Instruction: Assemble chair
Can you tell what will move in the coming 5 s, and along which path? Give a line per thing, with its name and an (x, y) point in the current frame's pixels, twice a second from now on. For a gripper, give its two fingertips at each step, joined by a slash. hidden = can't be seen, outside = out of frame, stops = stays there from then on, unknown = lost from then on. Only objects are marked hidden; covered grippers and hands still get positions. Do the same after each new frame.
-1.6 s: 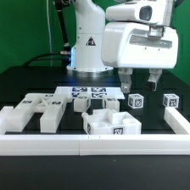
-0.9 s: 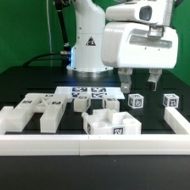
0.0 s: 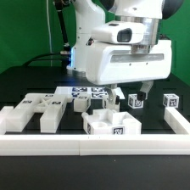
white chair seat: (112, 123) (112, 123) (112, 123) (112, 123) (113, 124) (114, 124) (123, 124) (138, 126) (145, 127) (147, 128) (149, 128)
gripper: (116, 104)/(139, 100) (109, 113)/(135, 108) (114, 122)/(139, 117) (119, 124)/(136, 120) (127, 122)/(128, 122) (127, 122)/(128, 122) (140, 123)/(142, 123) (156, 128)/(158, 128) (167, 130)/(168, 130) (168, 130)/(170, 130) (147, 130)/(169, 130)

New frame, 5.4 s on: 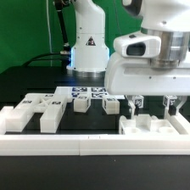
white chair leg: (111, 104) (111, 104) (111, 104) (111, 104) (111, 104) (111, 104) (111, 104) (111, 104) (110, 104) (111, 102) (114, 95)
gripper: (138, 116)/(169, 116) (118, 102)/(146, 101) (103, 100)/(129, 98) (91, 106)/(116, 102) (95, 105)/(121, 100) (94, 105)/(119, 102) (97, 107)/(122, 104) (96, 108)/(120, 106) (101, 108)/(116, 107) (104, 108)/(116, 107) (109, 94)/(121, 93)

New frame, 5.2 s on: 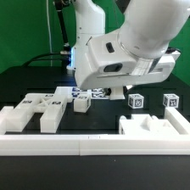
white chair leg: (116, 92) (120, 89) (122, 86) (127, 85) (136, 86) (153, 89) (168, 94) (169, 99) (170, 100) (173, 104) (173, 110)
gripper: (108, 94)/(120, 92) (110, 94)/(123, 93) (118, 80)/(131, 80) (118, 80)/(132, 81) (124, 74)/(138, 75) (159, 79)/(174, 79) (159, 80)/(174, 80) (163, 89)/(177, 89) (165, 87)/(179, 88) (169, 91)/(182, 92) (167, 99)/(180, 100)

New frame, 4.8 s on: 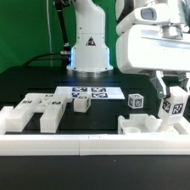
white chair seat: (148, 128) (148, 128) (147, 128) (145, 128) (145, 128) (145, 128) (145, 128) (145, 128) (145, 128) (142, 128) (145, 128)
white chair leg: (173, 109) (172, 111) (171, 113) (169, 113) (169, 113) (169, 113) (169, 113) (169, 113) (169, 113) (166, 113) (169, 113)
gripper: (167, 97)/(180, 97) (168, 102)/(181, 102) (165, 100)/(178, 101) (162, 100)/(177, 101) (156, 101)/(183, 102) (151, 87)/(178, 90) (157, 93)/(184, 93) (157, 97)/(183, 93) (154, 105)/(181, 101) (161, 105)/(177, 102) (162, 104)/(177, 103)

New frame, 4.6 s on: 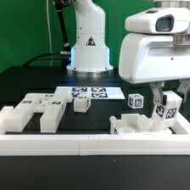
white chair seat: (141, 128) (146, 128) (152, 128) (156, 128) (157, 128) (159, 128) stops
white chair leg: (166, 113) (169, 113) (173, 113) (175, 113) (177, 113) (178, 113) stops
gripper: (163, 104)/(176, 102) (162, 103)/(177, 103) (164, 103)/(181, 104) (169, 103)/(186, 105) (168, 103)/(182, 106) (173, 101)/(182, 105) (180, 101)/(185, 105) (174, 99)/outside (167, 101)/outside (161, 104)/outside (162, 105)/outside

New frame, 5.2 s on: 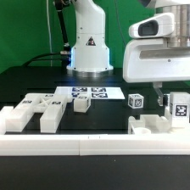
gripper: (165, 105)/outside (171, 105)/(187, 105) (170, 104)/(184, 107) (172, 104)/(179, 108) (171, 103)/(182, 110) (168, 102)/outside (164, 105)/outside (163, 105)/outside (165, 106)/outside (171, 106)/(187, 106) (170, 105)/(185, 107)

